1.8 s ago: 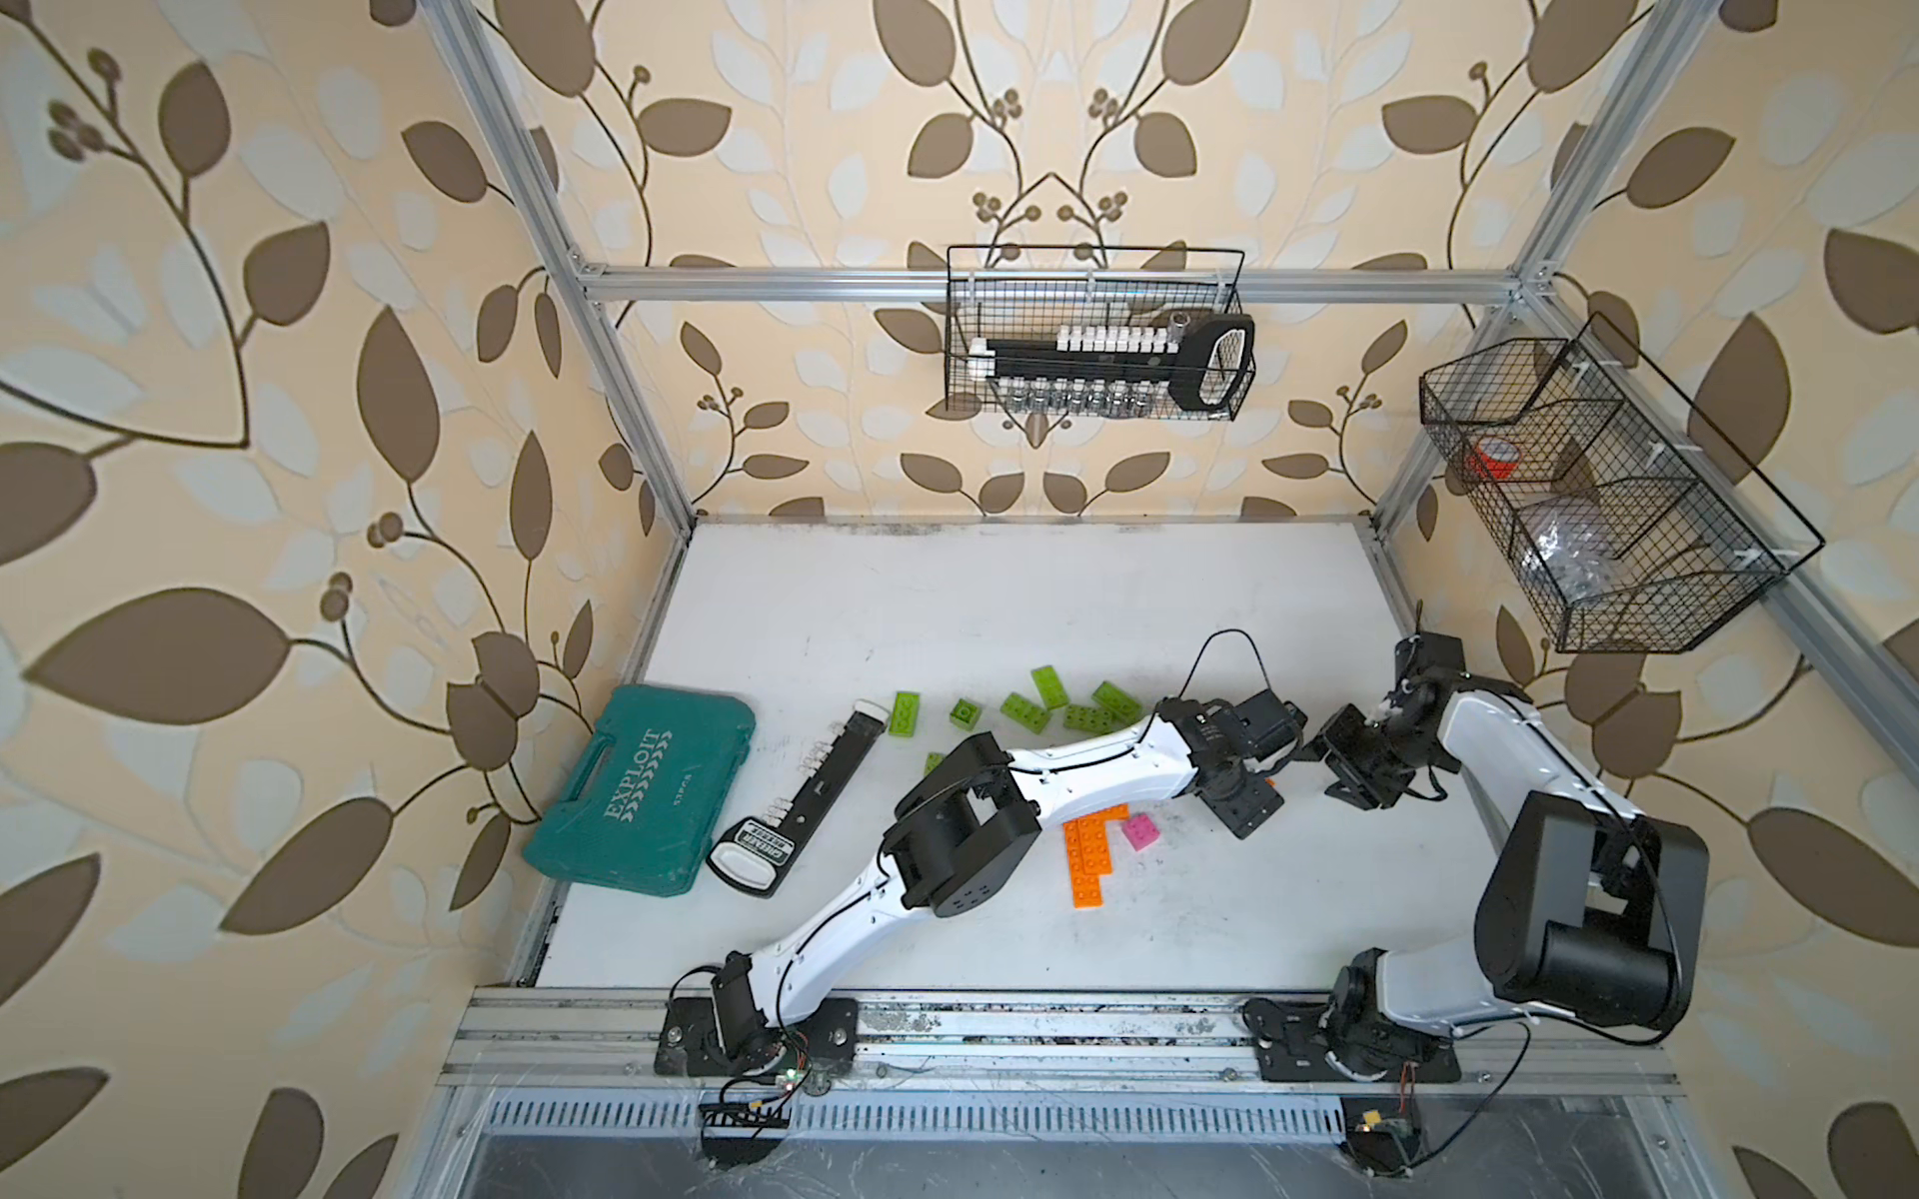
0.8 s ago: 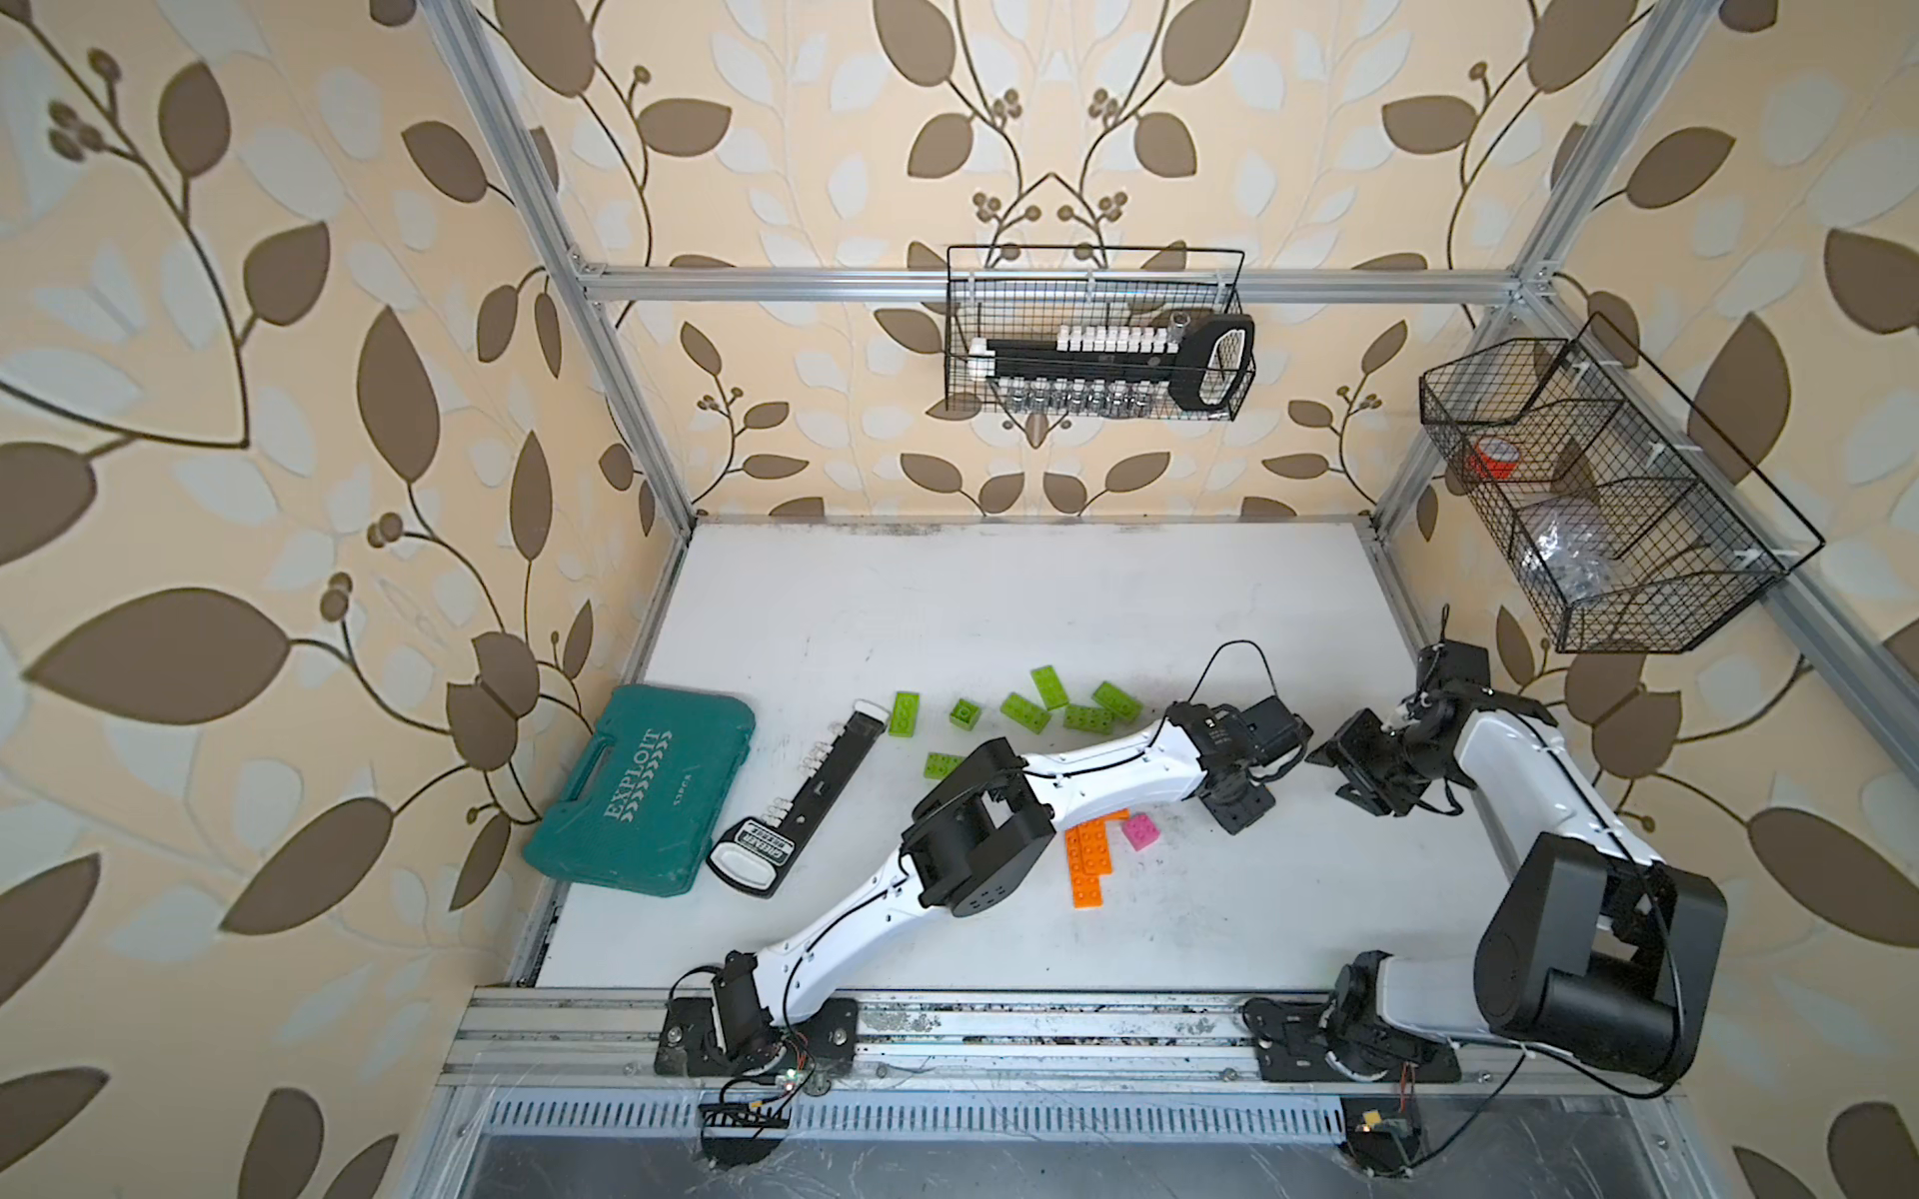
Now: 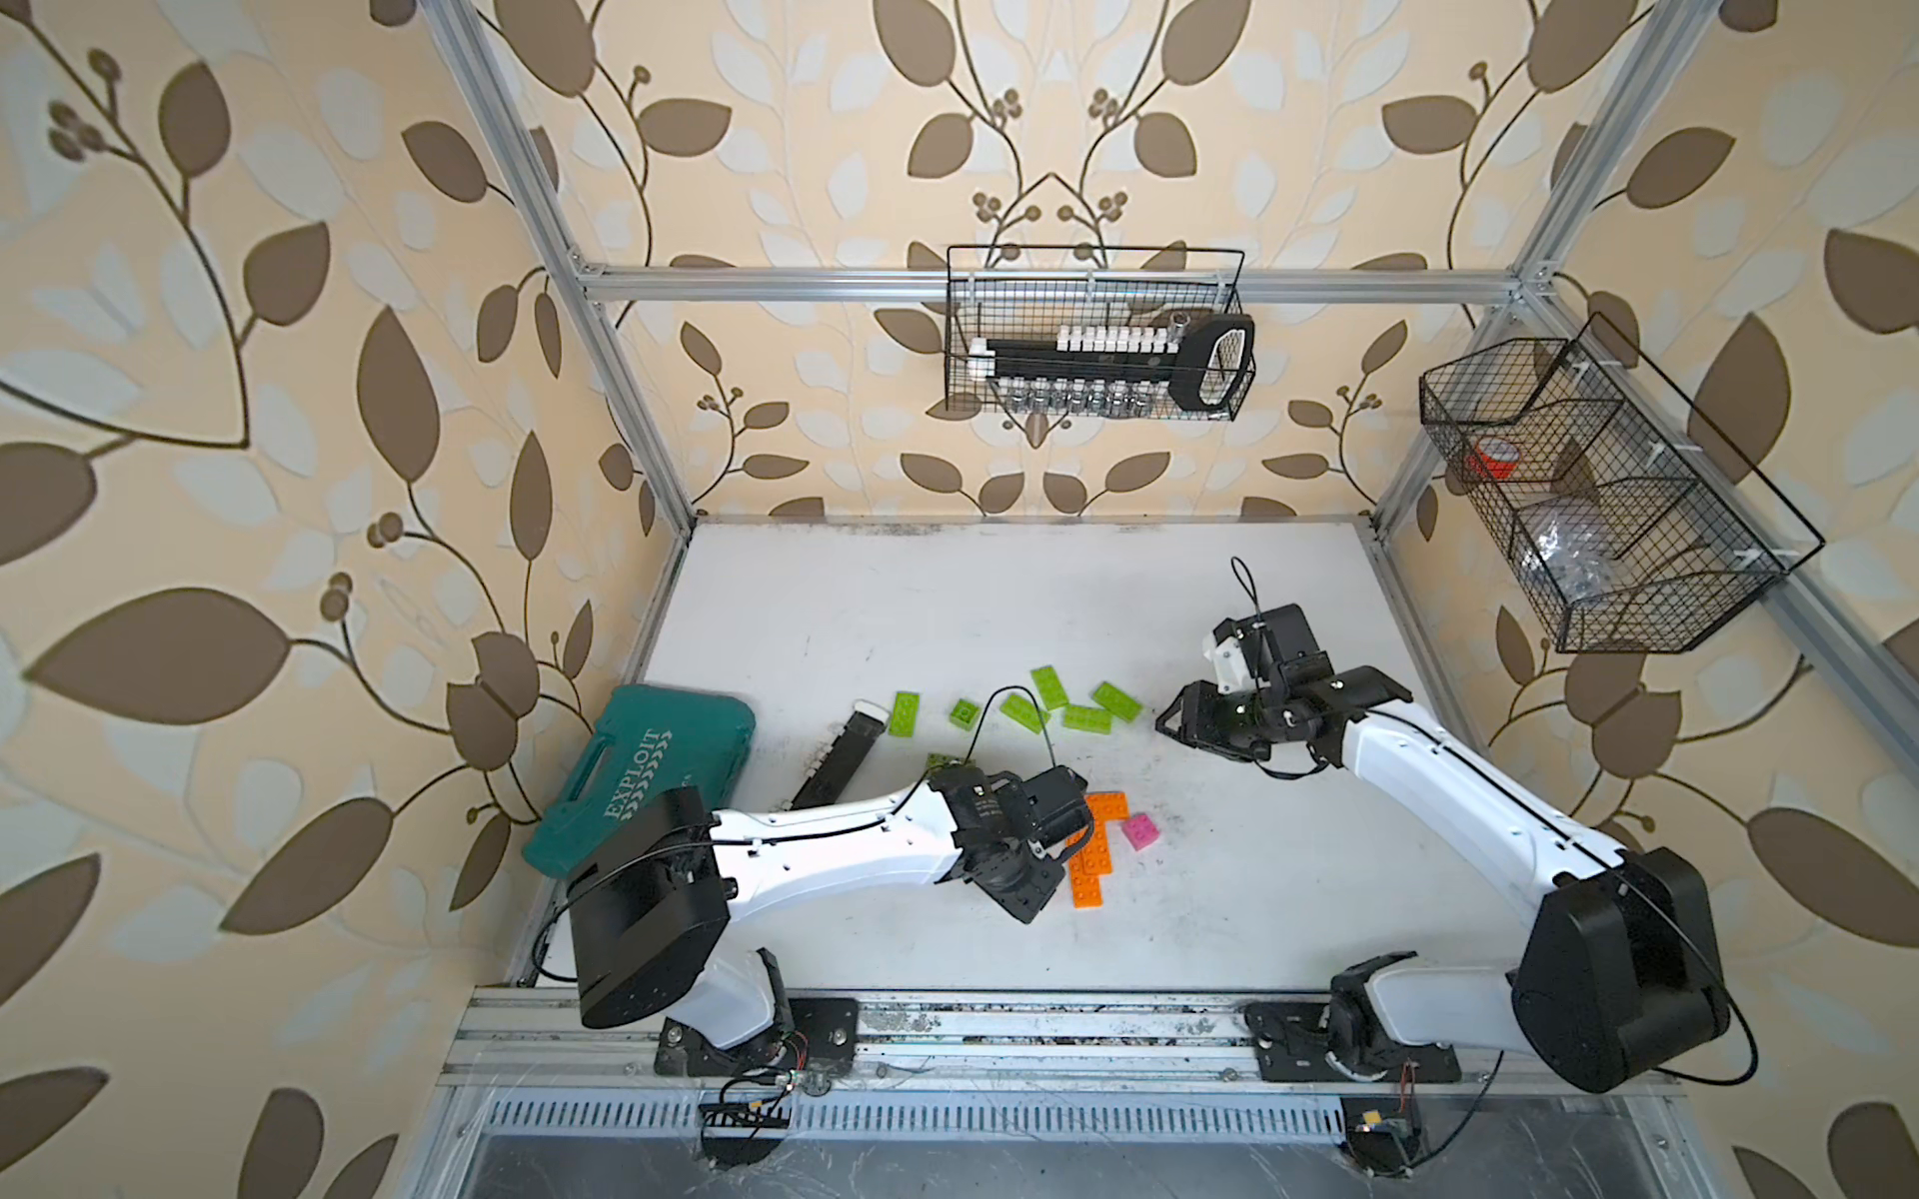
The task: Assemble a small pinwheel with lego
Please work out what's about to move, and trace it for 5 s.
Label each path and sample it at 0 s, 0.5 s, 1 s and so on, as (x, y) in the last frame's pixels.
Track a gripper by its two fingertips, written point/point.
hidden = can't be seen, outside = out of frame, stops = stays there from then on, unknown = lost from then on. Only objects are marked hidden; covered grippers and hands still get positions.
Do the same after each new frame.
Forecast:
robot's left gripper: (1013, 874)/(1034, 892) (1003, 890)/(1028, 911) (972, 883)/(1013, 914) (960, 863)/(1009, 889) (933, 811)/(981, 802) stops
robot's right gripper: (1160, 726)/(1188, 735) (1160, 725)/(1188, 734) (1162, 724)/(1190, 733) (1133, 761)/(1166, 763) (1058, 843)/(1076, 841) (1042, 880)/(1056, 879) stops

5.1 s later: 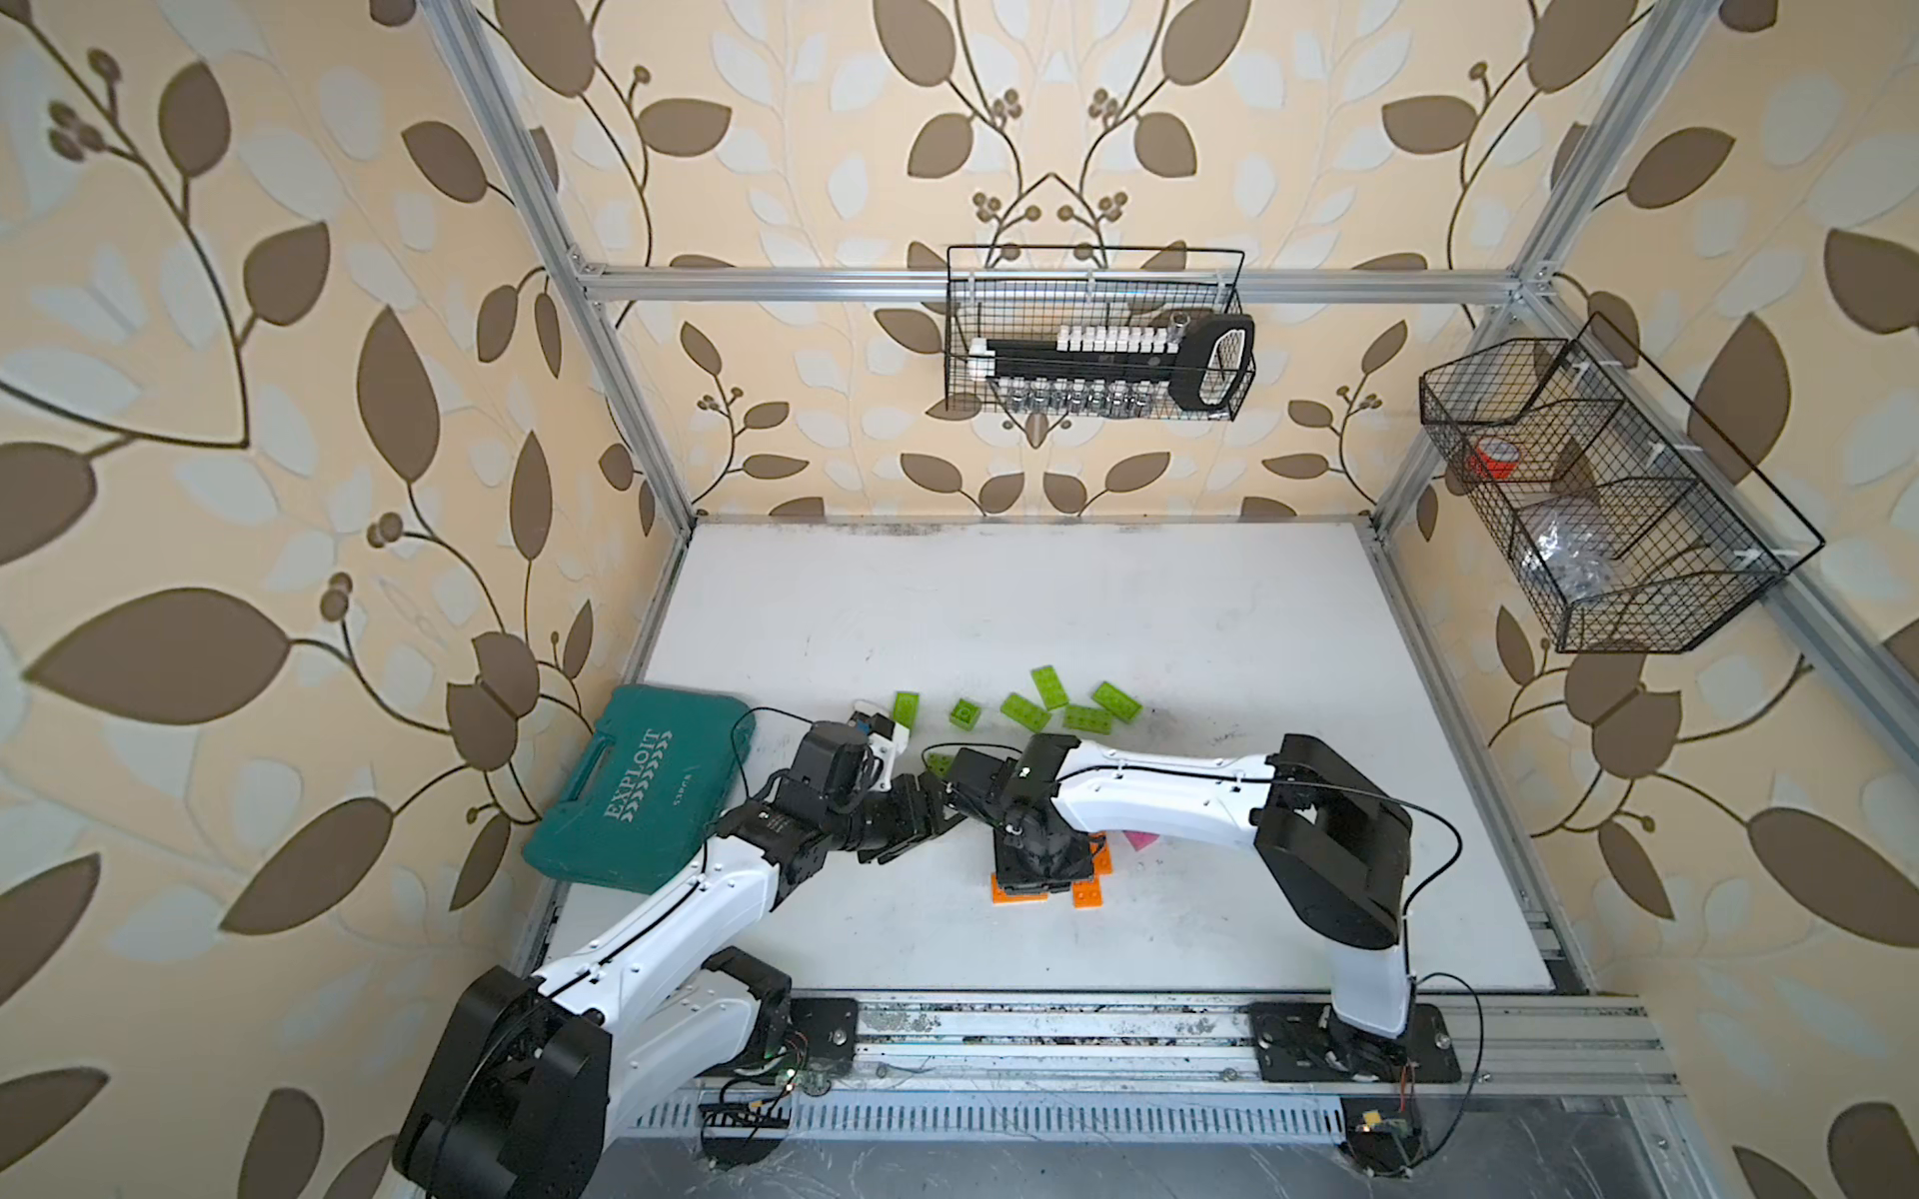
orange lego brick: (1019, 884) (1019, 884) (1013, 884) (1026, 854) (1036, 841) (1044, 839) (1052, 836) (1057, 830) (1061, 830) (1058, 833) (1042, 846)
robot's left gripper: (935, 826)/(971, 807) (936, 826)/(971, 807) (930, 828)/(968, 808) (943, 851)/(987, 838) (951, 853)/(997, 845) (955, 846)/(1001, 837) (954, 844)/(1001, 835) (954, 843)/(1001, 835) (956, 839)/(1003, 831) (957, 832)/(1005, 825) (948, 809)/(994, 798)
robot's right gripper: (1039, 885)/(1047, 885) (1039, 883)/(1043, 883) (1035, 877)/(1038, 876) (1050, 843)/(1054, 842) (1070, 841)/(1074, 841) (1075, 836)/(1078, 836) (1078, 833)/(1079, 833) (1081, 829)/(1082, 829) (1085, 830)/(1085, 830) (1084, 831)/(1084, 831) (1058, 844)/(1058, 844)

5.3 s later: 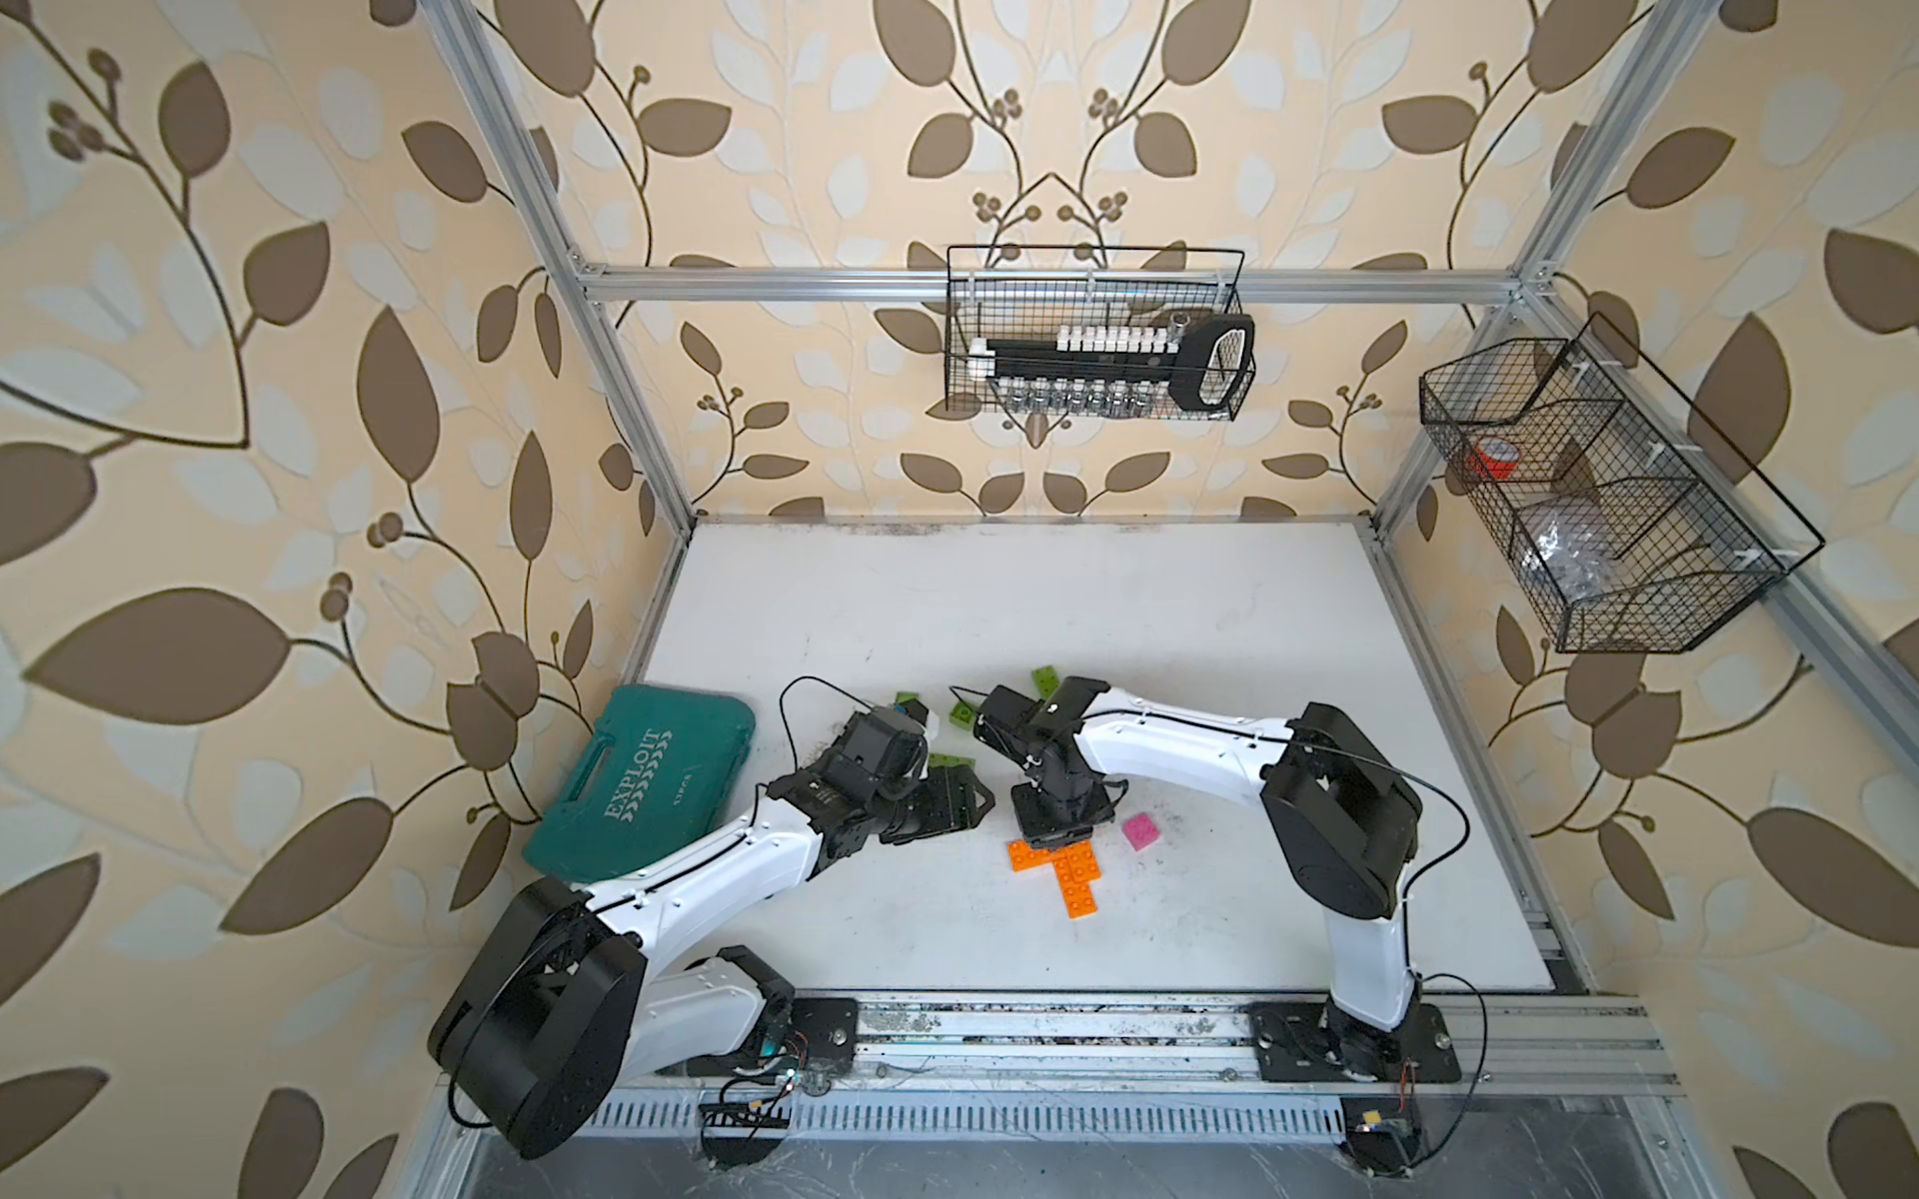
small pink lego brick: (1140, 830) (1140, 830) (1140, 830) (1140, 830) (1140, 830) (1141, 832) (1128, 832) (1092, 830) (1069, 830) stops
robot's left gripper: (945, 813)/(992, 801) (942, 814)/(991, 804) (1004, 825)/(1055, 832) (1021, 839)/(1074, 851) (1026, 833)/(1079, 845) (1025, 829)/(1079, 841) (1021, 819)/(1075, 829) (955, 788)/(997, 773) stops
robot's right gripper: (1054, 845)/(1061, 844) (1047, 834)/(1060, 831) (1109, 823)/(1139, 815) (1118, 832)/(1148, 820) (1131, 831)/(1155, 821) (1135, 834)/(1152, 827) (1143, 832)/(1159, 828) (1073, 828)/(1091, 827) (1058, 828)/(1076, 828) stops

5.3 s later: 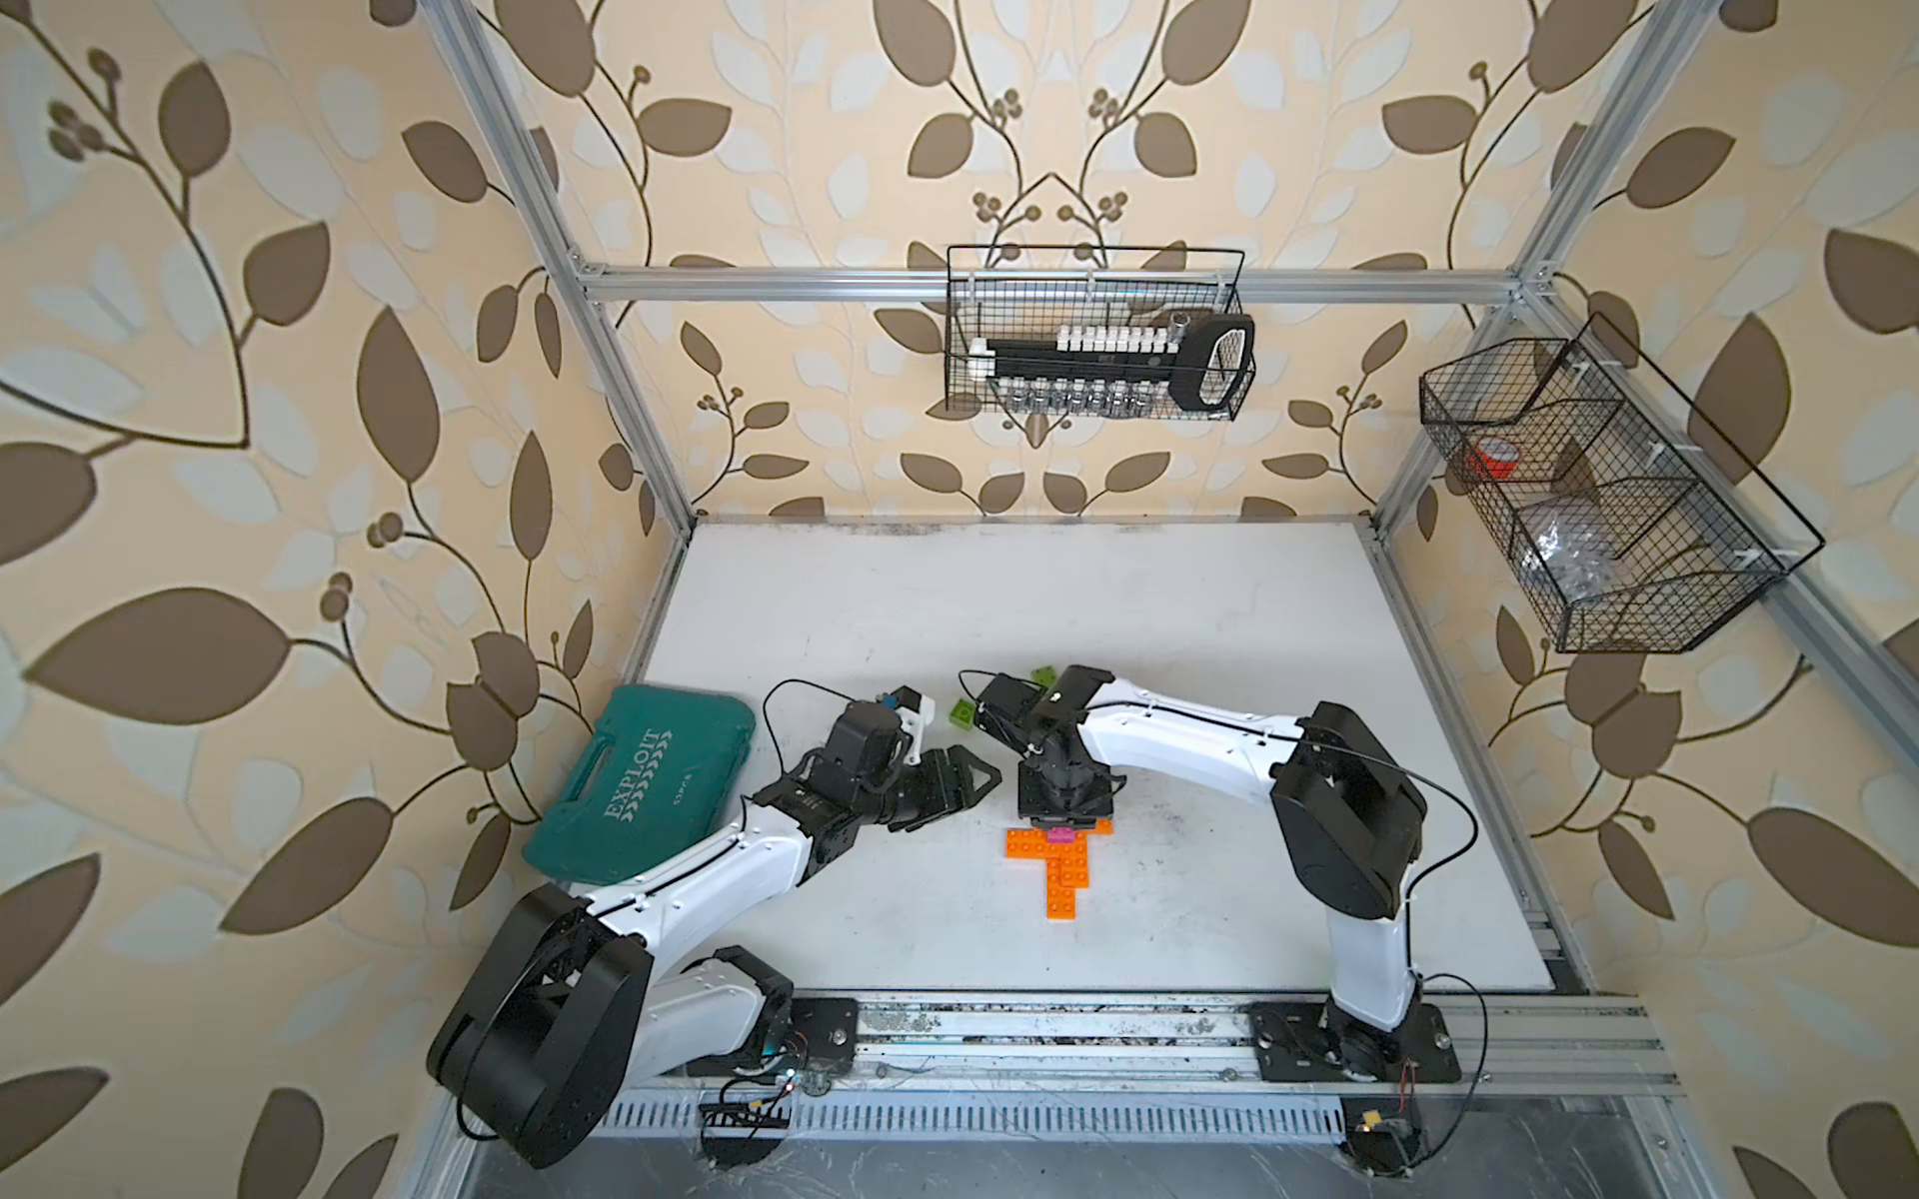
orange lego brick: (1031, 842) (1041, 837) (1068, 802) (1121, 723) (1159, 669) (1157, 674) (1157, 674) hidden hidden hidden hidden
orange lego pinwheel assembly: (1064, 842) (1074, 833) (1100, 798) (1152, 723) (1189, 672) stops
small pink lego brick: (1059, 827) (1068, 818) (1095, 782) (1150, 706) (1188, 654) (1184, 659) (1184, 659) hidden hidden hidden hidden
robot's left gripper: (959, 793)/(998, 777) (949, 798)/(990, 781) (945, 724)/(995, 712) (1026, 664)/(1078, 661) (1040, 663)/(1093, 663) (1039, 666)/(1092, 666) (1031, 668)/(1085, 669) (973, 699)/(1030, 701) (905, 756)/(979, 757) (916, 765)/(981, 769) (928, 766)/(984, 772)
robot's right gripper: (1054, 827)/(1071, 828) (1053, 828)/(1070, 828) (1128, 743)/(1146, 742) (1176, 673)/(1192, 674) (1180, 651)/(1195, 651) (1172, 659)/(1200, 660) (1172, 649)/(1207, 651) (1125, 676)/(1162, 673) (1077, 702)/(1114, 696) (1117, 698)/(1154, 698) (1127, 707)/(1164, 707)

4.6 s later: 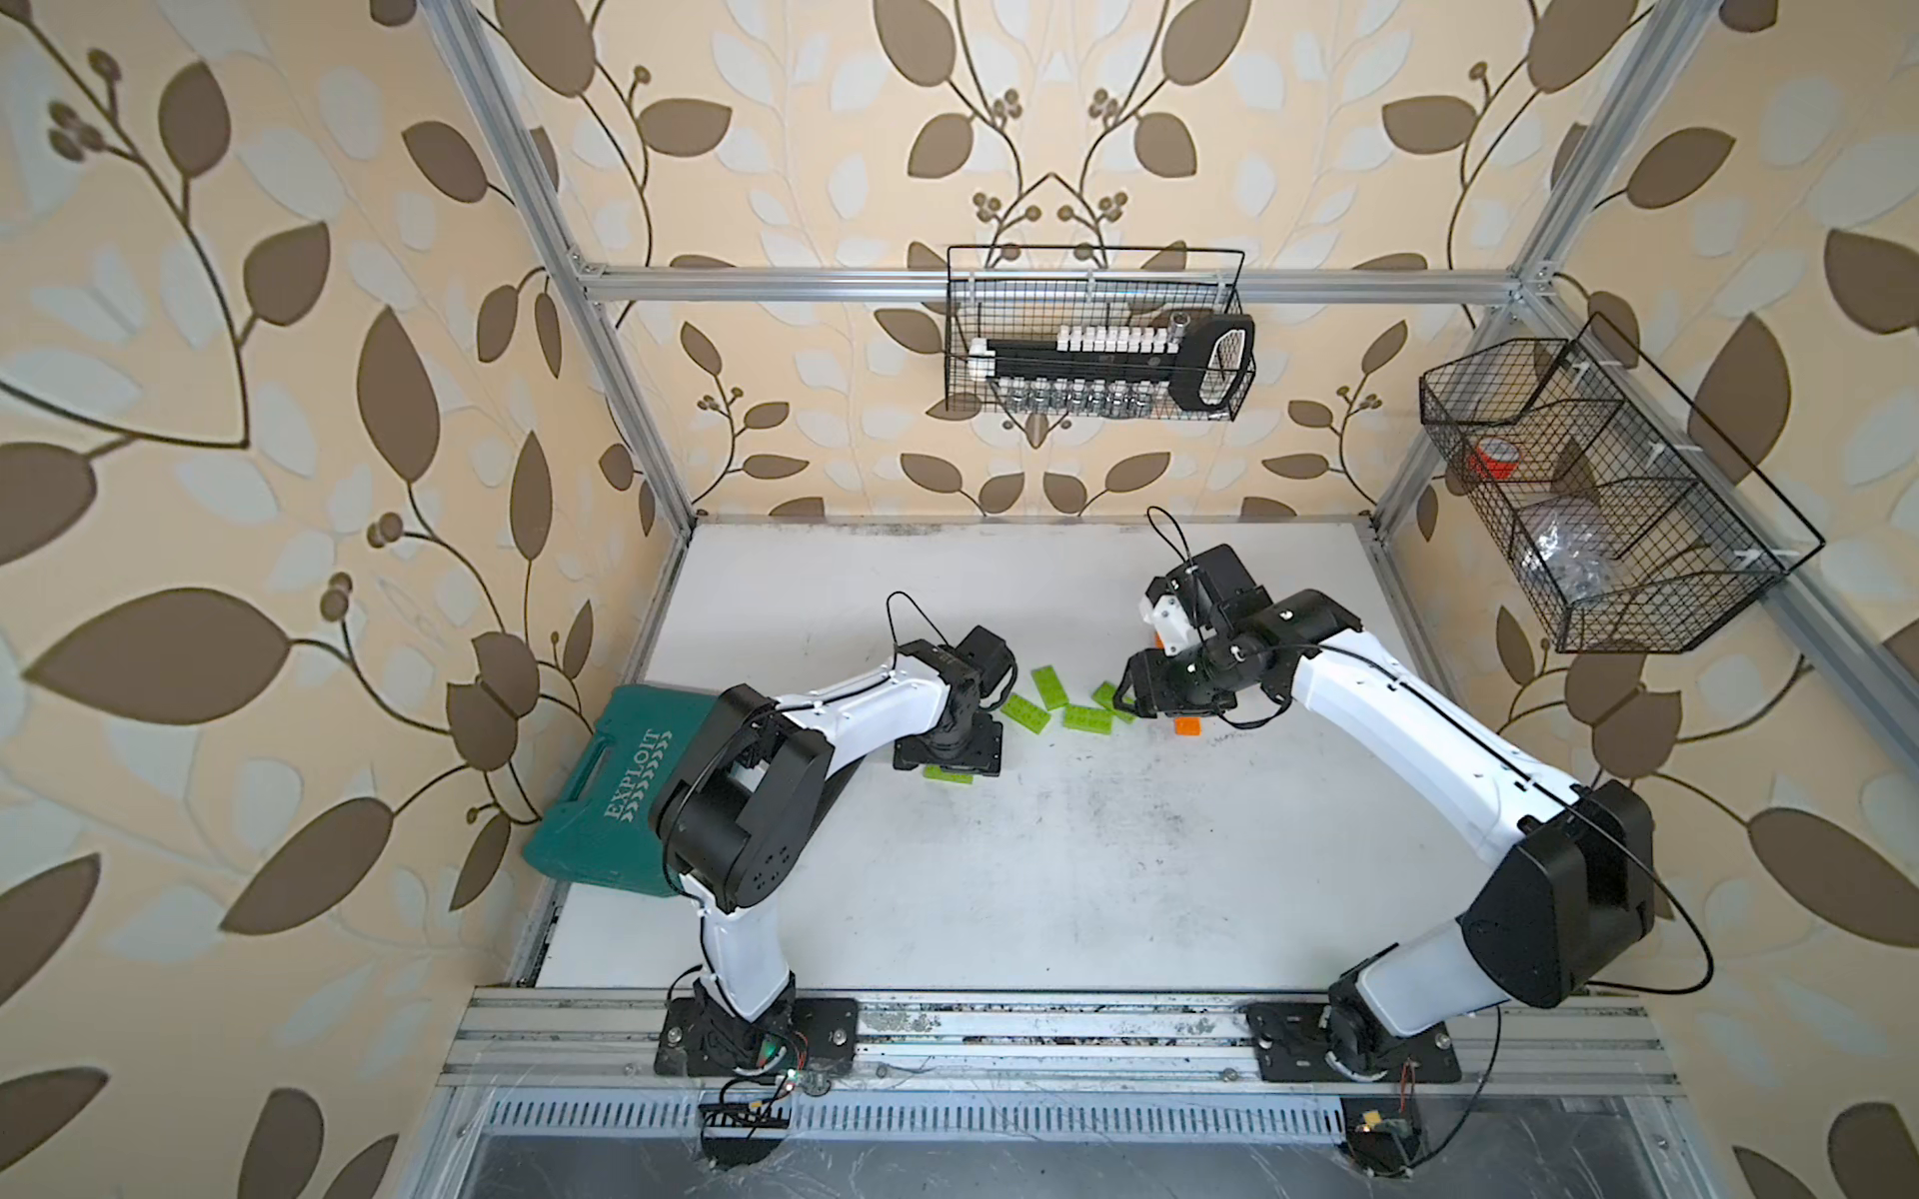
lime green lego brick: (948, 767) (949, 768) (956, 770) hidden hidden hidden hidden (1061, 884) stops
robot's left gripper: (921, 763)/(983, 768) (930, 766)/(983, 772) (957, 778)/(1002, 792) (1057, 860)/(1089, 907) (1046, 862)/(1077, 919) (1038, 850)/(1074, 915) (1028, 846)/(1070, 909) (974, 759)/(1035, 770) (953, 750)/(1007, 738) stops
robot's right gripper: (1120, 702)/(1157, 701) (1128, 709)/(1165, 708) (1153, 699)/(1190, 701) (1222, 674)/(1257, 684) (1219, 678)/(1253, 688) (1215, 679)/(1249, 689) (1201, 691)/(1239, 697) (1114, 724)/(1144, 718) (1074, 707)/(1099, 700) (1062, 709)/(1087, 702) (1069, 726)/(1096, 719)

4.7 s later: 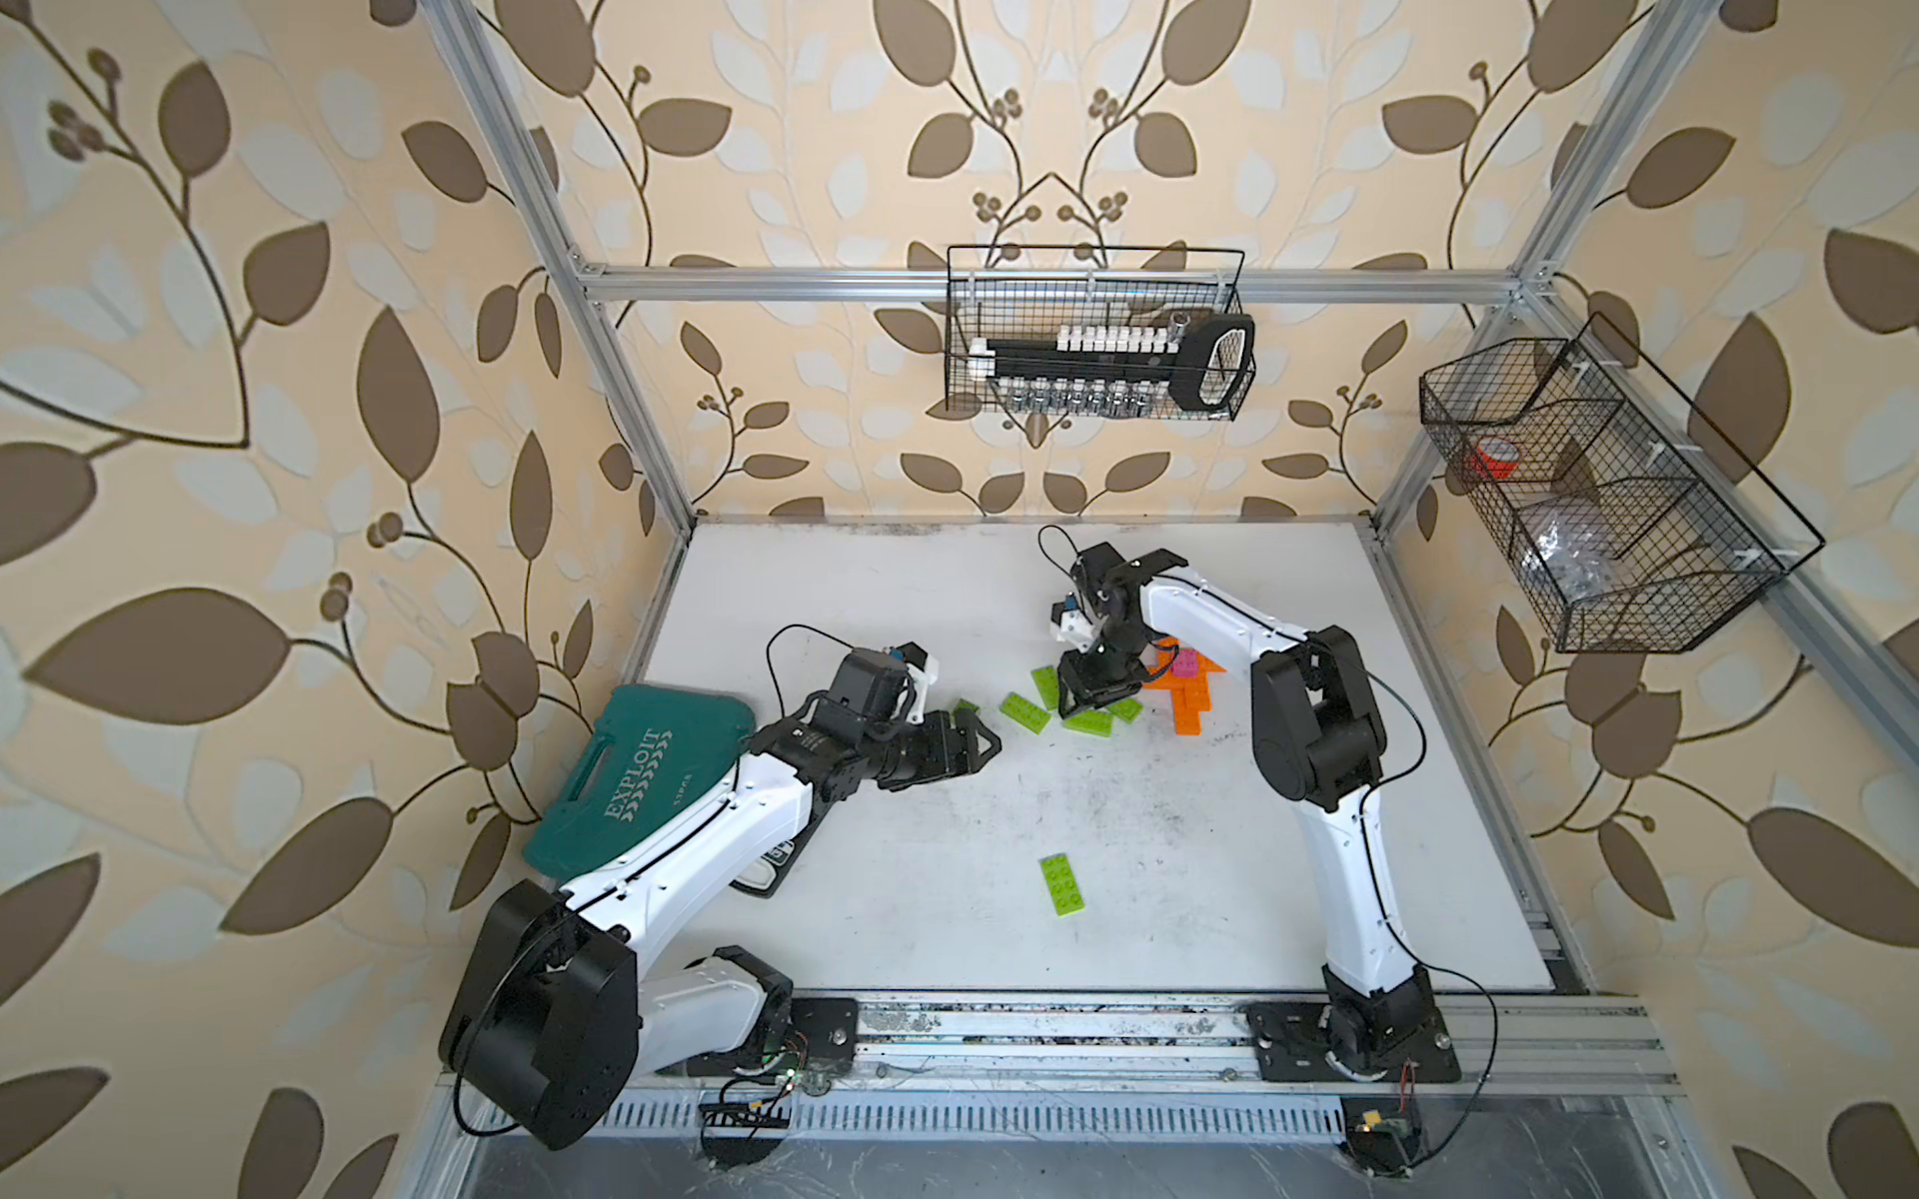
lime green lego brick: (1085, 719) (1088, 731) (1091, 737) (1065, 788) (1050, 823) stops
robot's left gripper: (946, 759)/(998, 745) (947, 759)/(999, 745) (942, 768)/(995, 753) (921, 798)/(977, 776) (892, 799)/(947, 770) (888, 798)/(942, 768) (887, 800)/(941, 770) (886, 776)/(948, 753) (1006, 756)/(1073, 769) stops
robot's right gripper: (1065, 713)/(1092, 706) (1071, 736)/(1097, 726) (1087, 746)/(1101, 739) (1057, 803)/(1072, 798) (1047, 835)/(1063, 831) (1040, 840)/(1056, 836) (1037, 847)/(1066, 840) (1047, 778)/(1090, 773) (1089, 702)/(1124, 698) stops

